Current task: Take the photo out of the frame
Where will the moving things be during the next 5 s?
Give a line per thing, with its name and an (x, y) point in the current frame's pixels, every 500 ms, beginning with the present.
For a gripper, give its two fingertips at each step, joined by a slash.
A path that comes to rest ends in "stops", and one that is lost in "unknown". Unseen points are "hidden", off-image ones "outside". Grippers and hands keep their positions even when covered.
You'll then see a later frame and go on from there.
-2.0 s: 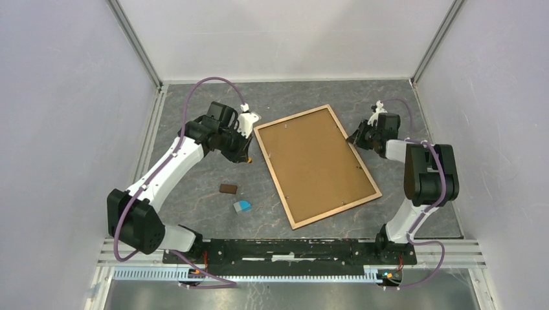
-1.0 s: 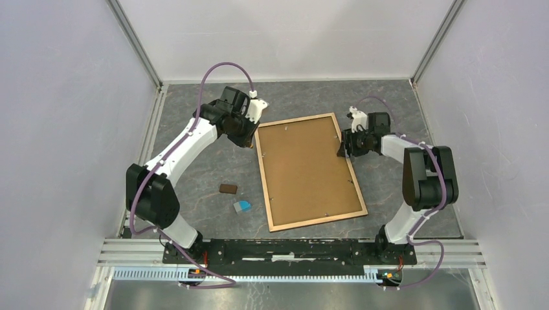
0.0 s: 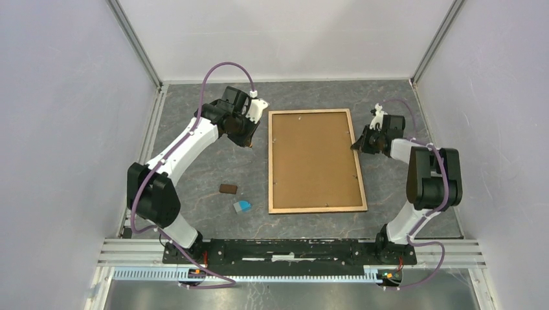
wooden picture frame: (313, 159) (306, 168) (306, 168) (304, 169) (302, 170) stops
small orange-handled tool: (250, 145) (252, 142) hidden hidden hidden hidden hidden hidden hidden (256, 133) (254, 136)
robot's left gripper: (247, 142)/(250, 144) (249, 138)/(252, 140) (257, 136)/(259, 138) (263, 141)/(265, 143) (261, 138)/(263, 141) (262, 140)/(264, 142) (264, 143)/(266, 145) (266, 144)/(268, 147) (266, 139)/(268, 142) (261, 133)/(263, 135) (248, 139)/(250, 140)
robot's right gripper: (353, 147)/(354, 147) (340, 157)/(349, 158) (341, 169)/(351, 169) (340, 176)/(349, 175) (338, 178)/(347, 177) (337, 178)/(346, 178) (337, 178)/(346, 178) (337, 179)/(345, 178) (336, 180)/(345, 179) (336, 171)/(345, 160) (315, 214)/(312, 192)

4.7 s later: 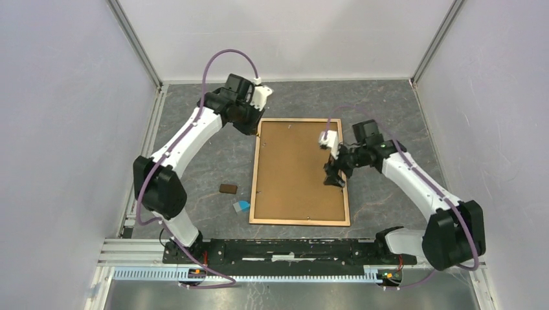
wooden picture frame: (300, 170) (299, 169) (299, 168) (296, 158) (293, 150) (291, 148) (289, 146) stops
small orange-handled tool: (256, 133) (252, 138) (248, 144) (248, 151) (248, 157) (246, 158) hidden hidden hidden hidden hidden
robot's left gripper: (254, 131)/(256, 133) (246, 140)/(248, 141) (244, 141)/(247, 143) (242, 148)/(244, 150) (246, 156)/(248, 157) (244, 155)/(246, 157) (245, 156)/(247, 158) (246, 149)/(247, 151) (244, 147)/(246, 149) (245, 150)/(247, 153) (246, 153)/(248, 156)
robot's right gripper: (324, 181)/(329, 163) (314, 225)/(308, 203) (304, 224)/(301, 207) (291, 200)/(292, 186) (309, 205)/(309, 190) (306, 202)/(307, 195) (299, 196)/(300, 191) stops

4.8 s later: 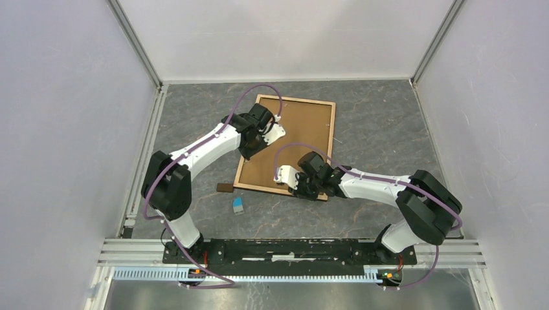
wooden picture frame: (288, 145) (288, 145) (288, 145) (288, 145) (288, 145) (288, 145) (288, 145) (288, 145) (290, 144) (307, 142) (320, 145)
robot's right gripper: (299, 195)/(300, 192) (299, 195)/(300, 192) (299, 195)/(300, 192) (299, 196)/(300, 192) (297, 197)/(298, 190) (293, 146)/(300, 131) (317, 110)/(327, 100) (317, 104)/(328, 95) (323, 105)/(328, 100) (351, 109)/(354, 107) (378, 144)/(387, 138)

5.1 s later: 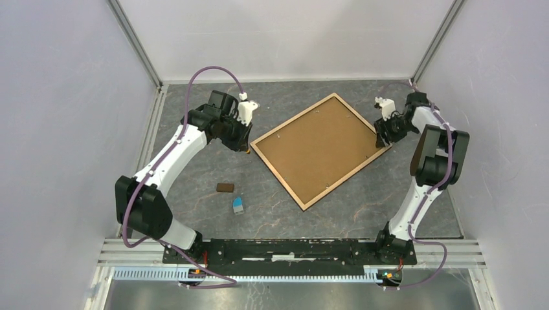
wooden picture frame: (320, 147) (320, 147) (322, 145) (320, 146) (315, 149) (309, 151) (305, 152) stops
robot's left gripper: (245, 147)/(247, 149) (244, 149)/(246, 151) (244, 149)/(246, 151) (244, 149)/(246, 151) (245, 150)/(247, 152) (246, 149)/(248, 151) (249, 147)/(251, 149) (253, 148)/(255, 151) (253, 153)/(254, 155) (255, 156)/(257, 158) (257, 159)/(259, 161)
robot's right gripper: (376, 145)/(386, 139) (364, 131)/(372, 126) (368, 124)/(368, 123) (387, 139)/(387, 139) (364, 154)/(364, 154) stops

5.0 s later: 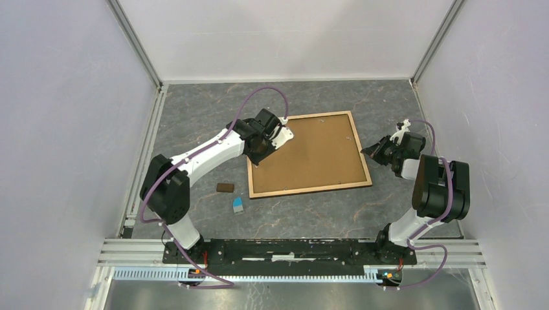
wooden picture frame: (305, 152) (305, 152) (305, 152) (305, 152) (305, 152) (305, 152) (305, 152) (326, 141) (321, 147) (317, 152) (317, 152)
small orange-handled tool: hidden hidden hidden (260, 154) (248, 153) stops
robot's left gripper: (257, 158)/(259, 161) (258, 158)/(260, 161) (263, 156)/(265, 158) (260, 151)/(262, 153) (245, 149)/(248, 151) stops
robot's right gripper: (363, 151)/(363, 151) (363, 151)/(363, 151) (362, 151)/(363, 151) (357, 150)/(371, 151) (335, 131)/(347, 118) (324, 112)/(333, 99) (328, 115)/(331, 110) (363, 116)/(366, 113) (373, 138)/(377, 137) (353, 138)/(362, 134) (332, 124)/(340, 119)

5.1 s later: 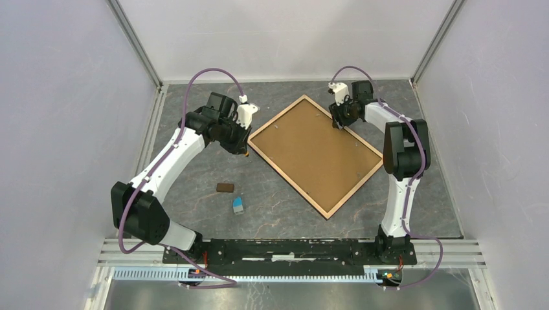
wooden picture frame: (317, 152) (317, 152) (338, 137) (312, 153) (307, 157) stops
small orange-handled tool: (246, 154) (246, 154) (246, 154) (247, 155) (255, 148) (262, 140) hidden hidden hidden hidden hidden
robot's left gripper: (244, 150)/(246, 152) (244, 150)/(246, 152) (243, 150)/(246, 151) (243, 151)/(246, 152) (254, 143)/(256, 145) (262, 133)/(265, 135) (262, 133)/(265, 134) (261, 130)/(264, 132) (261, 129)/(263, 131) (263, 129)/(265, 131) (270, 130)/(272, 132)
robot's right gripper: (333, 125)/(341, 120) (339, 120)/(339, 120) (374, 122)/(374, 122) (351, 139)/(351, 139) (347, 143)/(347, 143) stops

